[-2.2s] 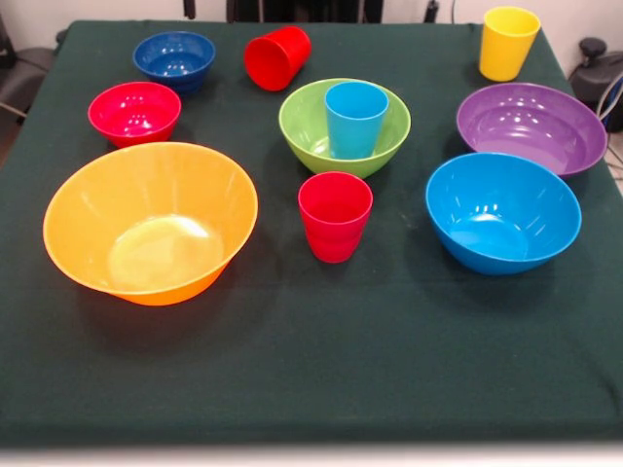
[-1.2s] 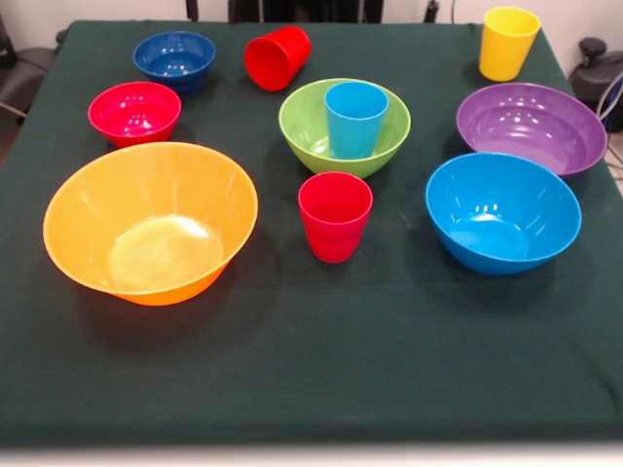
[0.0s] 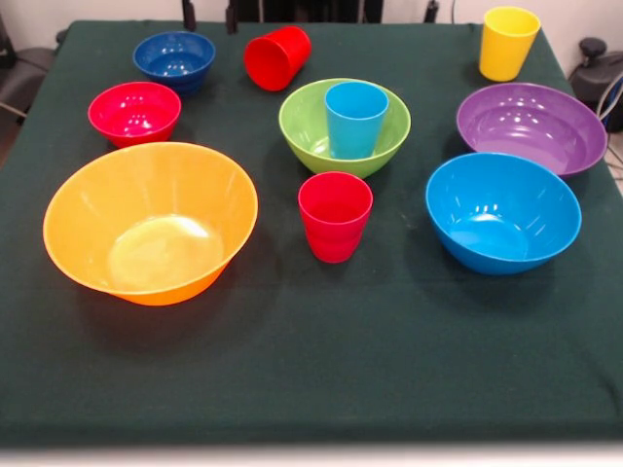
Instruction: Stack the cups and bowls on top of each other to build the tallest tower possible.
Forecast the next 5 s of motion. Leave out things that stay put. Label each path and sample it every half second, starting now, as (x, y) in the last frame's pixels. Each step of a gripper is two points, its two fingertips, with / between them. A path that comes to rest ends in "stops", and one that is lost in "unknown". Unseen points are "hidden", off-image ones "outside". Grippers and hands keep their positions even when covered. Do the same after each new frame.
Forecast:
red and black gripper: (191, 29)/(232, 33) (174, 37)/(216, 40) (175, 45)/(217, 48) (189, 51)/(230, 54) (198, 54)/(238, 56) (198, 54)/(238, 56) (201, 57)/(241, 59) (204, 60)/(243, 61) (203, 60)/(241, 61) (197, 59)/(235, 60) (185, 56)/(223, 57)

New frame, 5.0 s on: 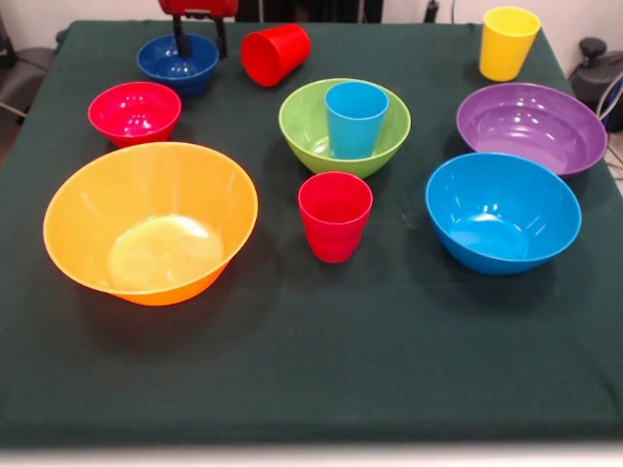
small dark blue bowl: (178, 64) (159, 55) (156, 56) (151, 60) (152, 55) (172, 43) (212, 31) (249, 16) (285, 9) (316, 21) (319, 43)
red and black gripper: (185, 56)/(223, 57) (186, 53)/(205, 57) (184, 53)/(202, 57) (177, 49)/(193, 53) (181, 39)/(195, 43) (204, 27)/(218, 31) (246, 15)/(259, 19) outside outside (354, 24)/(369, 31) (347, 37)/(361, 43)

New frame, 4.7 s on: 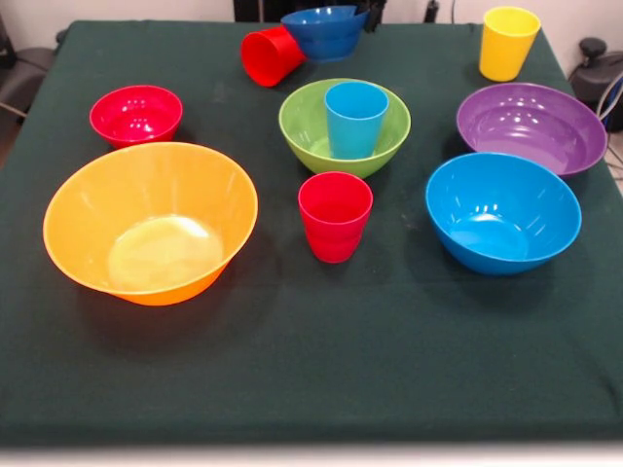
small dark blue bowl: (325, 32) (315, 50) (316, 52) (331, 53) (342, 54) (346, 60) (348, 69) (341, 65) (335, 57) (334, 56) (330, 51)
green bowl: (345, 128) (345, 128) (345, 128) (345, 128) (345, 130) (346, 136) (347, 142) stops
light blue cup: (355, 122) (355, 122) (355, 122) (355, 122) (356, 124) (357, 130) (358, 136) stops
red and black gripper: (354, 24)/(369, 31) (343, 45)/(356, 52) (343, 48)/(355, 54) (358, 51)/(371, 58) (370, 55)/(382, 64) (372, 65)/(385, 75) (374, 74)/(386, 85) (367, 68)/(381, 79) (359, 60)/(375, 70) (358, 59)/(374, 69) (355, 54)/(370, 64)

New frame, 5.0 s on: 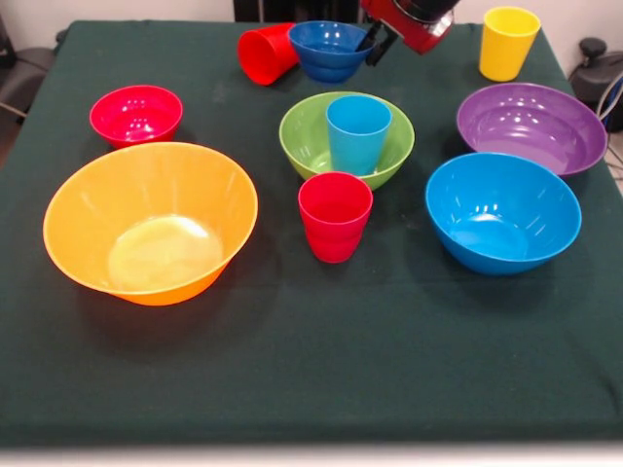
small dark blue bowl: (330, 51) (327, 47) (318, 58) (312, 63) (325, 50) (333, 53) (337, 56) (339, 71) (344, 88) (360, 99) (375, 105)
red and black gripper: (355, 54)/(370, 64) (352, 52)/(369, 61) (347, 62)/(363, 73) (343, 66)/(359, 78) (359, 53)/(376, 66) (369, 54)/(386, 68) (373, 57)/(390, 70) (374, 72)/(391, 85) (377, 91)/(394, 104) (392, 103)/(408, 116) (407, 108)/(423, 121)

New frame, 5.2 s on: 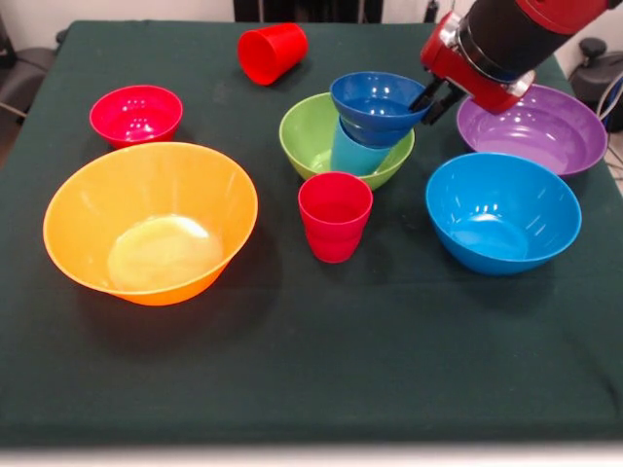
small dark blue bowl: (380, 107) (376, 91) (366, 53) (353, 40) (345, 38) (342, 37) (335, 50) (319, 75) (316, 87) (319, 94) (328, 94)
red and black gripper: (411, 110)/(427, 123) (408, 93)/(424, 106) (396, 54)/(413, 67) (382, 41)/(398, 53) (373, 39)/(390, 51) (370, 39)/(386, 50) (363, 52)/(379, 63) (349, 76)/(365, 88) (347, 87)/(364, 99) (351, 94)/(369, 107) (360, 94)/(378, 107)

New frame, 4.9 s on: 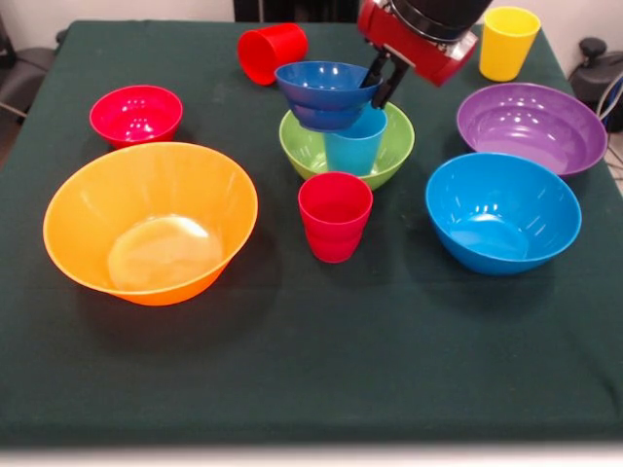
small dark blue bowl: (327, 94) (333, 93) (333, 91) (336, 90) (336, 91) (337, 91) (345, 90) (357, 90) stops
red and black gripper: (359, 94)/(377, 107) (365, 93)/(383, 106) (365, 91)/(383, 104) (368, 90)/(386, 102) (368, 91)/(386, 103) (369, 91)/(386, 103) (376, 90)/(394, 103) (389, 90)/(407, 102) stops

